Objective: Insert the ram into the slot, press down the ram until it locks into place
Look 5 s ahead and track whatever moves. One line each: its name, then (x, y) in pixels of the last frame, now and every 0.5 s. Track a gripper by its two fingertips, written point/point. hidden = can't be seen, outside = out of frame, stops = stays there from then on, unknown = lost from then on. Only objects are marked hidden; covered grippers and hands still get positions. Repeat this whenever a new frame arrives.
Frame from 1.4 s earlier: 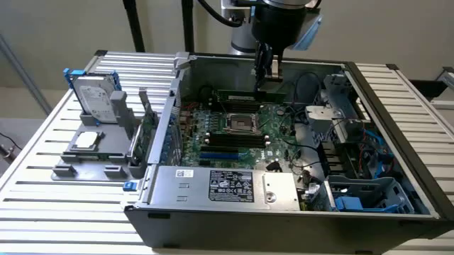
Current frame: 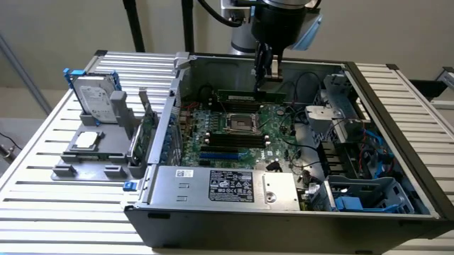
green RAM stick: (251, 96) (248, 100) (244, 103) (242, 107) (241, 109) (241, 113) (241, 117) (241, 122) (240, 125) (240, 129) (239, 132)
black robot gripper: (256, 93)/(257, 90) (253, 97)/(254, 94) (250, 100)/(250, 98) (247, 104)/(248, 101) (247, 107)/(248, 104) (247, 111)/(247, 108) (246, 115)/(247, 112) (246, 119)/(246, 117) (245, 123)/(246, 120) (245, 127)/(245, 124) (244, 130)/(245, 127)

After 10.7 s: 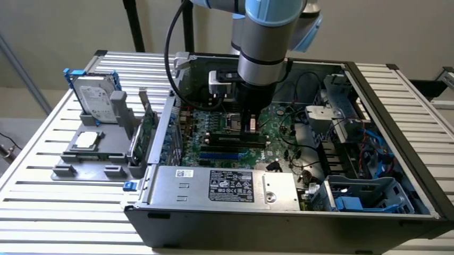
black robot gripper: (242, 137)/(243, 135) (242, 138)/(243, 135) (242, 138)/(243, 135) (242, 139)/(243, 134) (241, 139)/(242, 130) (239, 136)/(240, 127) stops

